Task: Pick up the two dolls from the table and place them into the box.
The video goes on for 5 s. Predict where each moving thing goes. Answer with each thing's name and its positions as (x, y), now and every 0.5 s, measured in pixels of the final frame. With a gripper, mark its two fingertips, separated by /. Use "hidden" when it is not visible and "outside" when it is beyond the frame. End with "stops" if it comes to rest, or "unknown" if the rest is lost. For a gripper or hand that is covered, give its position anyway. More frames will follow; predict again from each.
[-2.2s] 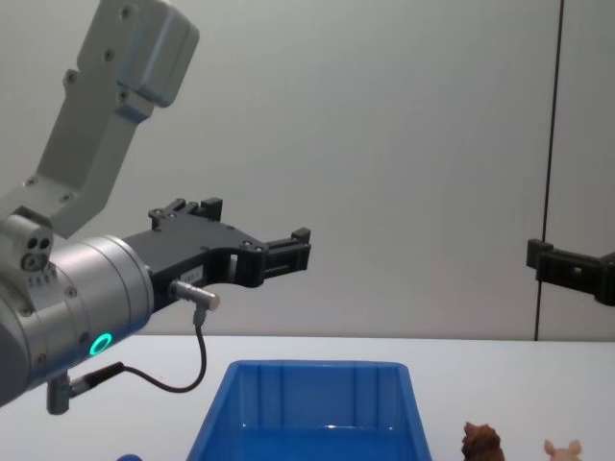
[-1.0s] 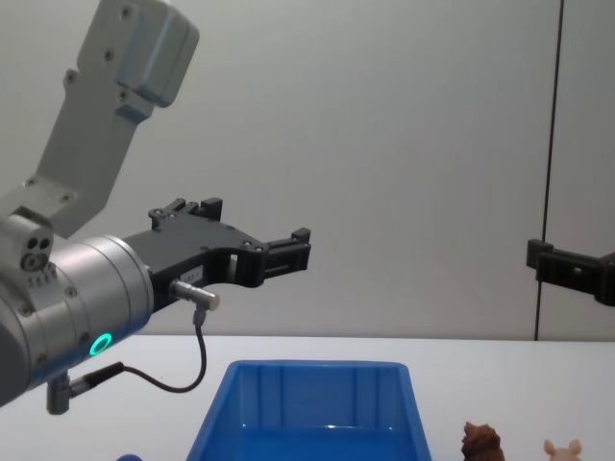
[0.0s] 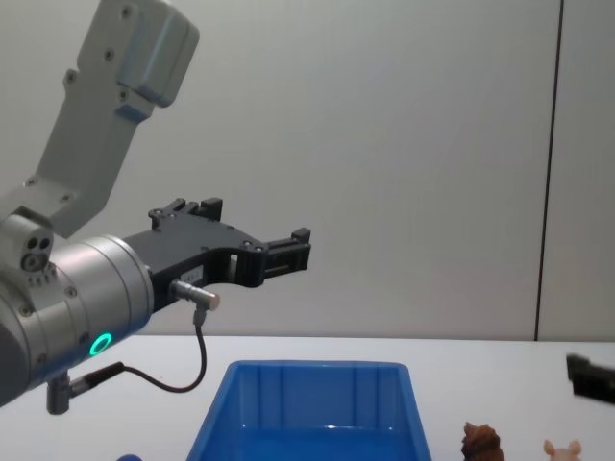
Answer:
pink toy pig: (564, 454) (564, 454) (564, 454) (563, 454) (559, 439) (548, 377) (464, 334) hidden hidden hidden hidden
right gripper: (573, 364)/(613, 336) (572, 439)/(613, 408) outside outside outside (535, 397)/(575, 379) (455, 353)/(493, 332) (356, 384)/(412, 356) (314, 400)/(385, 366) (357, 393)/(439, 357) (436, 407)/(524, 377)

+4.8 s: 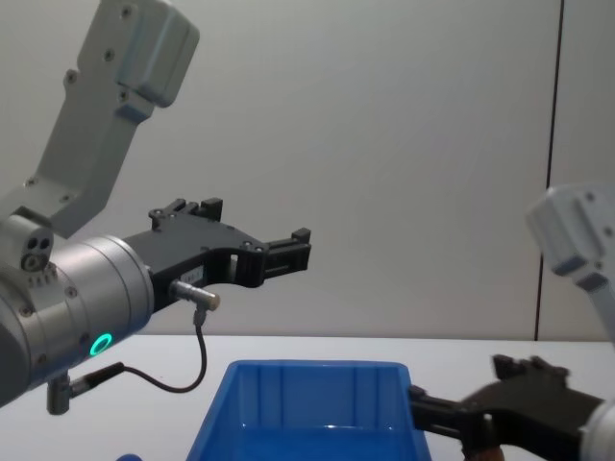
brown toy lion: (482, 448) (482, 448) (482, 448) (482, 448) (479, 448) (490, 433) (477, 356) (387, 335) (290, 453) (282, 453) (274, 452)
right gripper: (415, 395)/(501, 364) (467, 426)/(558, 396) (466, 459)/(556, 449) outside outside (485, 458)/(527, 448) (467, 386)/(510, 374) (381, 366)/(421, 351) (293, 402)/(356, 376) (364, 385)/(441, 357) (435, 367)/(526, 338)

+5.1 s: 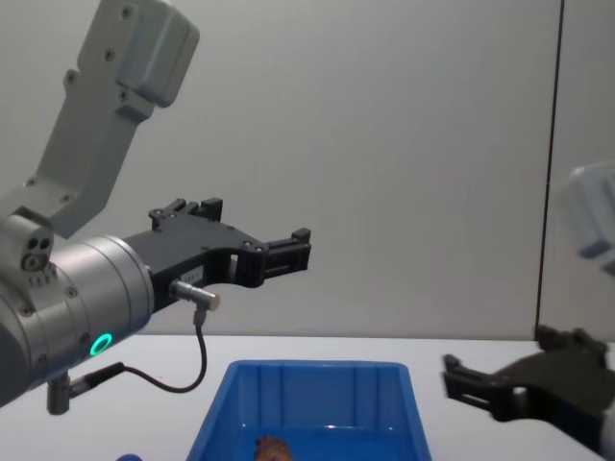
left gripper: (214, 206)/(304, 236) (214, 206)/(304, 237) (176, 218)/(266, 248) (116, 260)/(209, 284) (83, 323)/(177, 342) (64, 380)/(157, 401) (70, 397)/(158, 420) (75, 414)/(160, 439) (80, 430)/(161, 458) (95, 439)/(167, 459) (119, 450)/(157, 459)
right gripper: (450, 363)/(543, 334) (510, 365)/(607, 337) (529, 366)/(613, 337) (533, 365)/(613, 337) stops

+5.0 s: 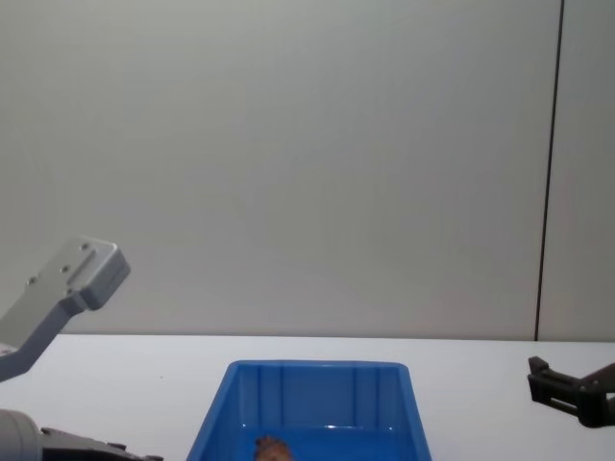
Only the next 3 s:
rounded blue toy: hidden hidden (142, 450) (186, 369) (230, 288) (323, 379) (372, 443)
left gripper: (119, 450)/(157, 459) (109, 459)/(128, 459) (137, 425)/(159, 434) (181, 339)/(202, 349) (225, 253)/(246, 263) (278, 223)/(321, 241) (310, 215)/(374, 241)

